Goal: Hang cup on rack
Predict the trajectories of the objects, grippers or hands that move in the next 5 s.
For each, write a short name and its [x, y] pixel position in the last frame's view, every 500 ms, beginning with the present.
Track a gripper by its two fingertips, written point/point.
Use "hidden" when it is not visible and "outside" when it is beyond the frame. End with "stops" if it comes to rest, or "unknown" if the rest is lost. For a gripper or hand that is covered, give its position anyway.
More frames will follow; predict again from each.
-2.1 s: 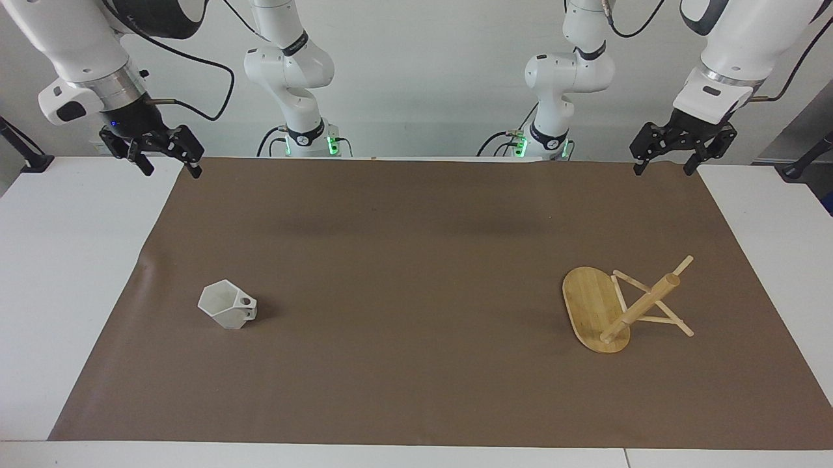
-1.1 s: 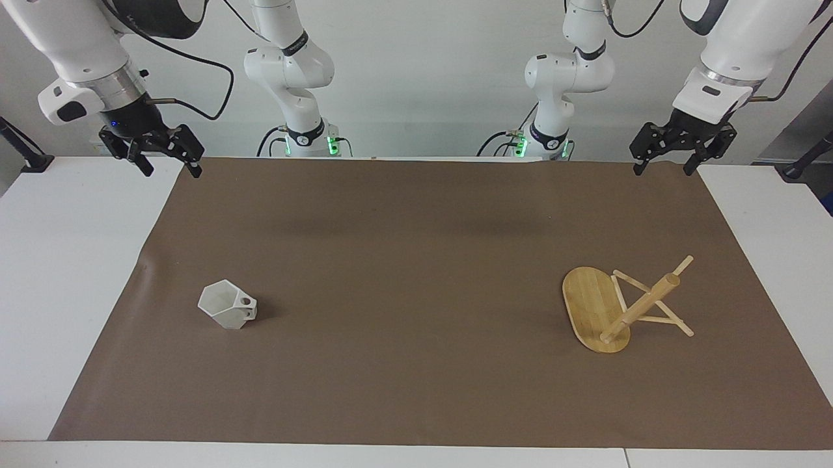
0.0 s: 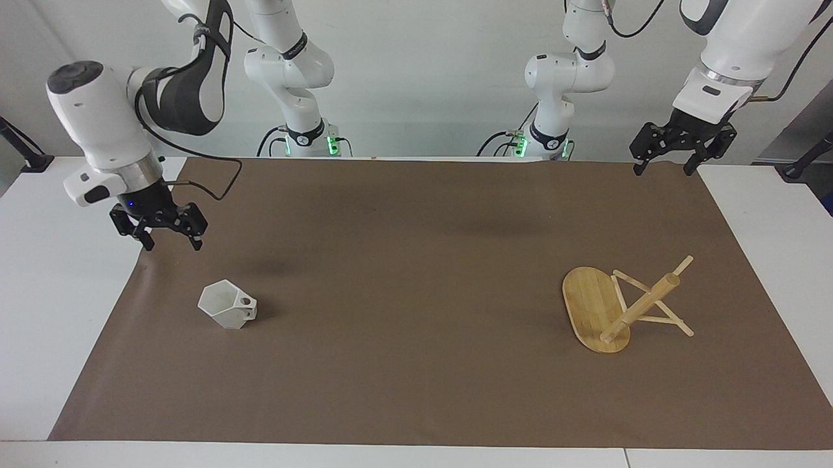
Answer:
white faceted cup: [228, 304] [228, 304] [228, 304] [228, 304] [228, 304] [228, 305] [229, 305] [237, 297] [262, 287] [350, 260] [408, 240]
robot's right gripper: [151, 245]/[196, 245] [169, 288]/[211, 287] [173, 297]/[214, 297] [182, 306]/[218, 307] [189, 307]/[217, 307] [197, 307]/[215, 307] [205, 308]/[207, 308] [215, 300]/[216, 300] [262, 287]/[263, 286] [339, 267]/[341, 267] [414, 245]/[415, 244]

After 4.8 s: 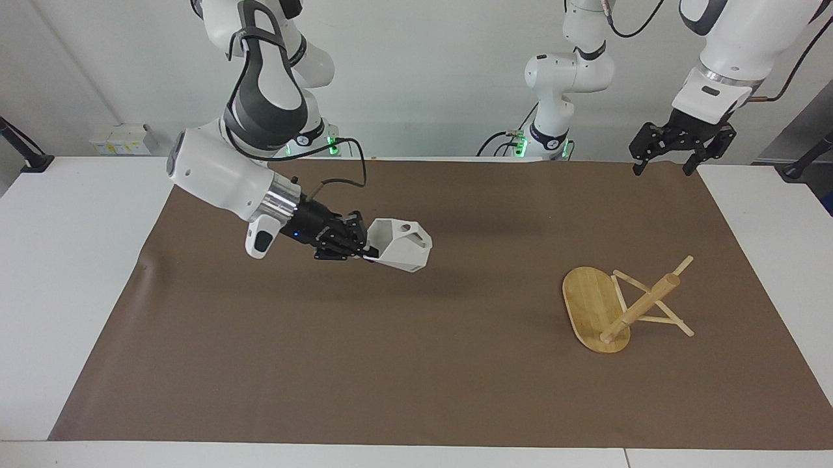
white faceted cup: [398, 244] [421, 235] [473, 210] [512, 192] [517, 187] [522, 183] [525, 181] stops
robot's left gripper: [640, 171]/[687, 170] [631, 171]/[677, 171] [624, 173]/[671, 180] [605, 170]/[649, 195] [594, 165]/[626, 198] [574, 169]/[596, 205] [550, 179]/[567, 214] [533, 176]/[550, 211] [529, 172]/[546, 208] stops
robot's right gripper: [377, 257]/[378, 256] [447, 235]/[449, 233] [476, 219]/[478, 218] [489, 209]/[491, 208] [498, 203]/[499, 202] [499, 203]/[500, 201] [503, 200]/[504, 199] stops

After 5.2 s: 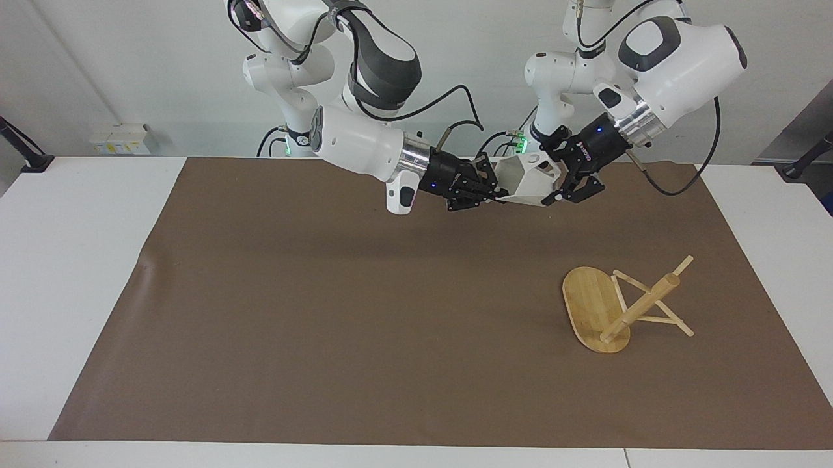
white faceted cup: [528, 179] [538, 182] [558, 208] [566, 242] [570, 262] [574, 270] [587, 277] [596, 280] [600, 284] [605, 287] [614, 288]
robot's left gripper: [532, 176]/[546, 202] [543, 179]/[559, 206] [559, 196]/[582, 220] [559, 227]/[587, 246] [560, 251]/[590, 267] [558, 259]/[588, 272] [565, 261]/[595, 272] [575, 264]/[603, 273] [576, 268]/[603, 276] [579, 271]/[605, 277] [588, 271]/[613, 276]
robot's right gripper: [502, 206]/[513, 195] [482, 222]/[513, 192] [424, 258]/[458, 231] [336, 285]/[377, 265] [247, 275]/[293, 264] [204, 249]/[251, 244] [186, 222]/[232, 219] [176, 200]/[222, 198] [182, 191]/[226, 192] [189, 188]/[232, 188] [189, 194]/[232, 194]

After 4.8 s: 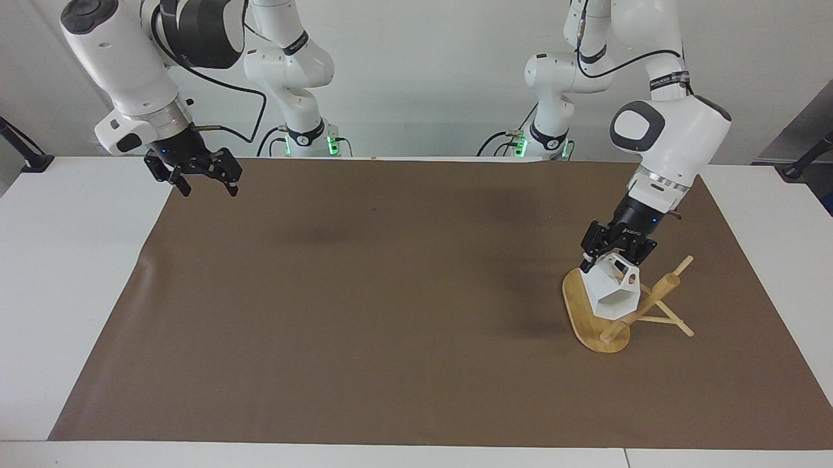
white faceted cup: [612, 287] [618, 290] [622, 293] [621, 299] stops
robot's left gripper: [587, 271]/[612, 276] [590, 273]/[613, 277] [597, 278]/[620, 281] [596, 279]/[621, 283] [606, 273]/[640, 278] [633, 232]/[676, 238] [640, 192]/[687, 196] [636, 179]/[684, 183] [640, 173]/[688, 176] [645, 174]/[694, 177] [648, 177]/[696, 176]
robot's right gripper: [189, 193]/[233, 193] [187, 195]/[231, 195] [182, 195]/[226, 195] [181, 195]/[225, 195] [172, 193]/[217, 195] stops

